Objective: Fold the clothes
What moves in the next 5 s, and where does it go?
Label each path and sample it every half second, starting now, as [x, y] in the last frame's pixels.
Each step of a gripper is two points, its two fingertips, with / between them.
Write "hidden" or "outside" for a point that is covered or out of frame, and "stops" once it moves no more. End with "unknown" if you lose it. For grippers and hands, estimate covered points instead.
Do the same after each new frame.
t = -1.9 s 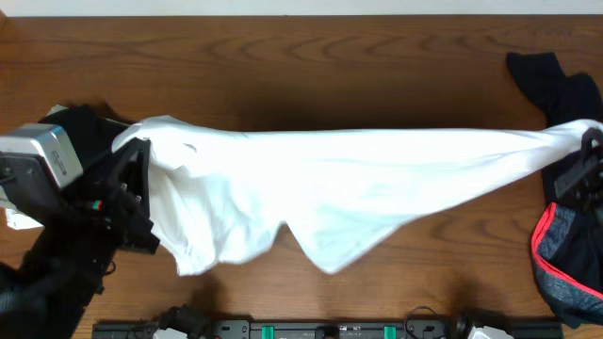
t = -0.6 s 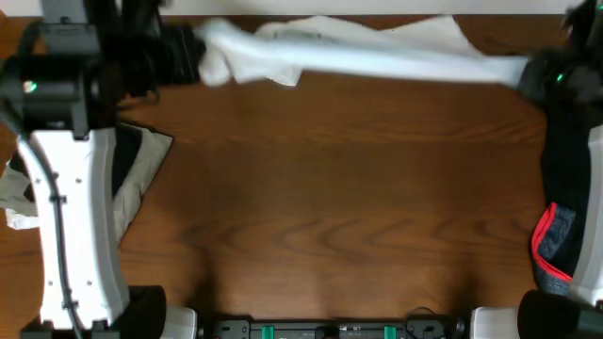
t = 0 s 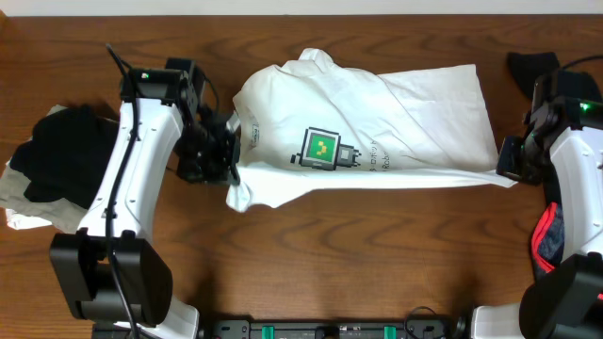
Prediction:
white printed T-shirt: [359, 133] [359, 148] [358, 159] [356, 163] [359, 144] [359, 140] stops
robot's left gripper: [236, 183]/[237, 183] [241, 213]/[242, 213] [248, 256]/[249, 256] [253, 244]/[254, 244] [240, 195]/[240, 195] [251, 166]/[252, 166] [253, 149]/[254, 148] [250, 140]/[262, 138] [250, 154]/[264, 151] [238, 161]/[260, 157] [240, 153]/[261, 149]
robot's right gripper: [517, 176]/[517, 176] [512, 197]/[512, 197] [500, 228]/[500, 228] [504, 217]/[504, 217] [502, 189]/[502, 189] [504, 174]/[504, 174] [495, 170]/[496, 170] [485, 175]/[488, 176] stops

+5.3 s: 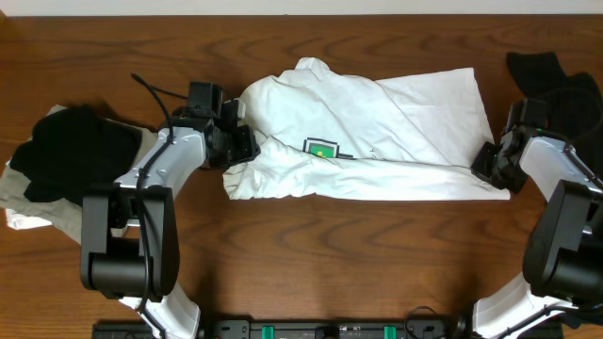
robot's left gripper: [253, 149]/[259, 148] [273, 127]/[274, 127] [274, 106]/[282, 104] [255, 161]/[271, 157] [229, 161]/[249, 159] [236, 160]/[256, 160] [246, 161]/[247, 161] [221, 157]/[221, 157] [215, 163]/[225, 164] [215, 165]/[226, 165] [218, 180]/[229, 178]

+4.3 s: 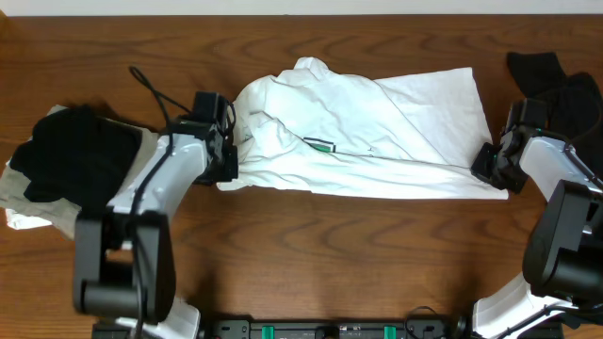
white printed T-shirt: [357, 137] [357, 137] [357, 137] [354, 137] [349, 139] [348, 139] [346, 139] [345, 140] [345, 140] [346, 137] [347, 130]
robot's left gripper: [213, 169]/[224, 169] [217, 179]/[228, 177] [219, 181]/[230, 179] [211, 177]/[212, 177] [196, 180]/[202, 179] [195, 185]/[201, 184] [192, 186]/[198, 185] [186, 174]/[194, 172] [236, 161]/[243, 161] [258, 161]/[266, 161] [260, 154]/[270, 155]
robot's right gripper: [485, 176]/[488, 178] [485, 176]/[488, 178] [485, 176]/[488, 178] [484, 176]/[487, 178] [483, 176]/[486, 178] [483, 169]/[486, 170] [489, 139]/[496, 143] [488, 143]/[496, 147] [477, 162]/[483, 164] [465, 162]/[473, 166] [464, 140]/[478, 145]

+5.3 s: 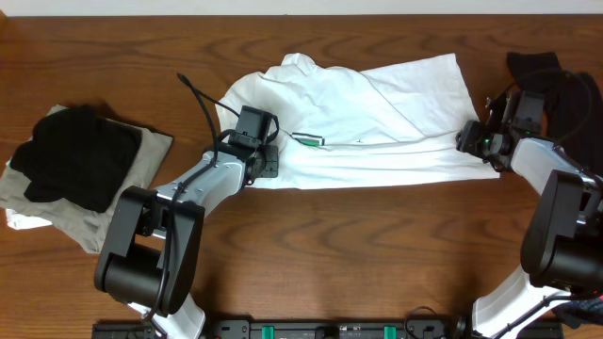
white printed T-shirt: [347, 128] [347, 134] [346, 142] [347, 162] [351, 169] stops
robot's left gripper: [259, 158]/[268, 159] [253, 165]/[264, 166] [249, 178]/[261, 178] [250, 197]/[257, 197] [223, 136]/[249, 135] [225, 78]/[253, 76] [256, 88]/[277, 88] [269, 99]/[288, 99] [282, 109]/[286, 109] [280, 66]/[283, 66] [277, 76]/[281, 77]
robot's right gripper: [459, 137]/[479, 145] [461, 148]/[484, 156] [461, 156]/[486, 166] [462, 174]/[489, 188] [482, 123]/[521, 142] [476, 125]/[514, 143] [472, 128]/[509, 146] [472, 128]/[509, 146] [472, 128]/[509, 146] [471, 125]/[507, 142] [453, 135]/[487, 151]

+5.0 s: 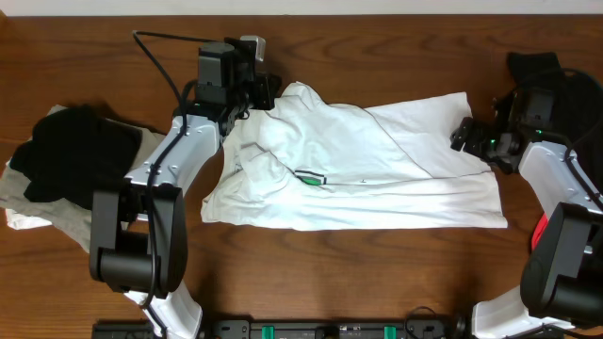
robot's left gripper: [277, 76]/[281, 77] [278, 70]/[299, 73] [280, 92]/[299, 95] [286, 95]/[287, 95] [281, 67]/[282, 67] [273, 68]/[292, 71] [277, 103]/[288, 105] [279, 99]/[288, 101] [290, 105]/[291, 105] [286, 100]/[287, 101] [280, 100]/[280, 100]
robot's right gripper: [453, 135]/[487, 151] [454, 130]/[489, 145] [454, 131]/[489, 146] [454, 132]/[489, 147] [455, 127]/[490, 141] [457, 119]/[493, 133] [457, 120]/[492, 134] [457, 121]/[492, 135] [457, 121]/[492, 135] [457, 119]/[492, 133] [462, 106]/[496, 118]

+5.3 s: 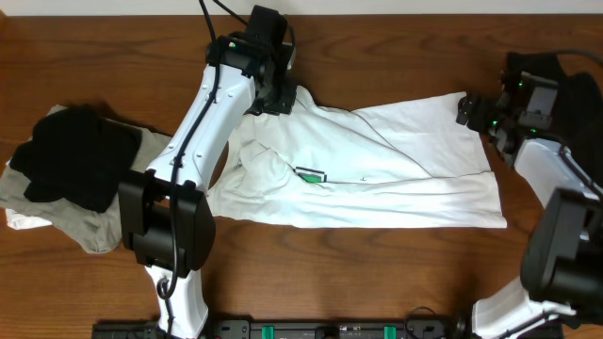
white printed T-shirt: [351, 166] [351, 166] [352, 168] [354, 173] [357, 178] stops
robot's left gripper: [279, 102]/[280, 102] [279, 102]/[280, 102] [277, 110]/[278, 110] [282, 136]/[283, 136] [282, 162]/[283, 162] [277, 174]/[283, 175] [280, 146]/[308, 151] [296, 145]/[324, 154] [303, 143]/[305, 144] [303, 116]/[308, 118] [301, 111]/[321, 118]
robot's right gripper: [461, 101]/[493, 113] [442, 98]/[469, 105] [461, 105]/[461, 105] [478, 98]/[479, 98] [484, 143]/[484, 143] [493, 156]/[493, 156] stops

